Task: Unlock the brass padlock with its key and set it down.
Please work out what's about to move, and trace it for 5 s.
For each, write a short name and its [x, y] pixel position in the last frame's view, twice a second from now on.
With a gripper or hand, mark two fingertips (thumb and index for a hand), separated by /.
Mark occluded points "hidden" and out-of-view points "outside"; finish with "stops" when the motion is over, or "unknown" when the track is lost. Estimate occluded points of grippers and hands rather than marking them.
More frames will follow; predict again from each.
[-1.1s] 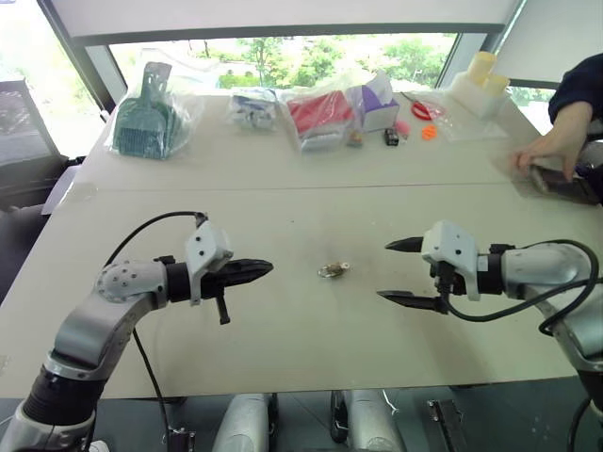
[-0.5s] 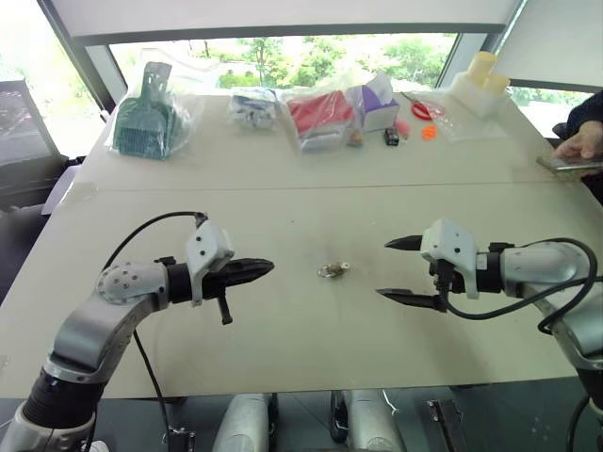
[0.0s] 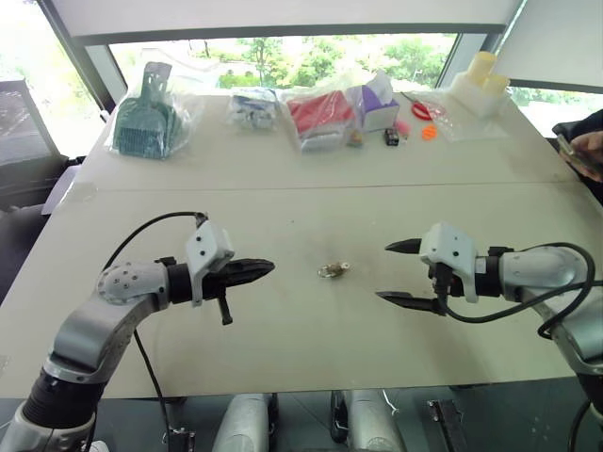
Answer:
brass padlock with key: [334, 270] [334, 270] [334, 271] [329, 266] [313, 250] [307, 241] [306, 238] [303, 235] stops
left gripper: [274, 265]/[275, 267] [314, 266]/[325, 292] [333, 258]/[345, 285] [333, 258]/[337, 272] [316, 241]/[321, 256] [310, 232]/[314, 247] [310, 229]/[313, 244] [308, 227]/[311, 242] [303, 228]/[307, 244] stops
right gripper: [384, 249]/[375, 294] [386, 250]/[375, 295] [390, 251]/[377, 295] [378, 240]/[366, 285] [345, 215]/[338, 262] [323, 214]/[320, 246] [314, 231]/[315, 235] [313, 231]/[313, 234] [312, 229]/[313, 237] [305, 230]/[306, 239] [299, 231]/[301, 240]
human hand: [572, 144]/[563, 155] [574, 146]/[567, 160] [575, 146]/[571, 164] [579, 145]/[573, 165] [579, 146]/[572, 166] [579, 145]/[573, 166] [578, 145]/[572, 166] [577, 146]/[575, 170] stops

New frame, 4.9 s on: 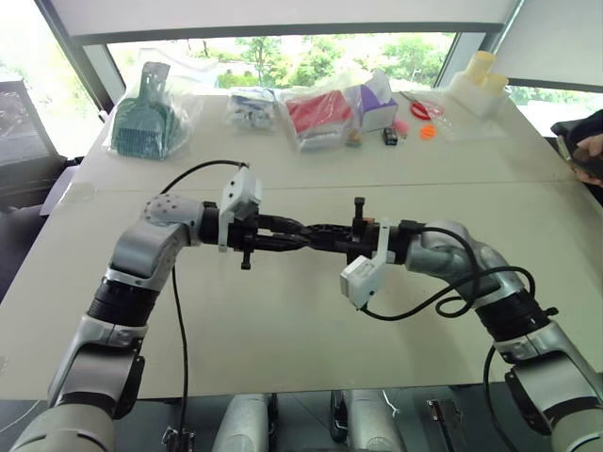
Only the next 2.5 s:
left gripper: [304, 226]/[307, 244] [297, 217]/[303, 259] [291, 223]/[291, 228] [292, 235]/[292, 239] [289, 233]/[289, 236] [280, 237]/[280, 240]

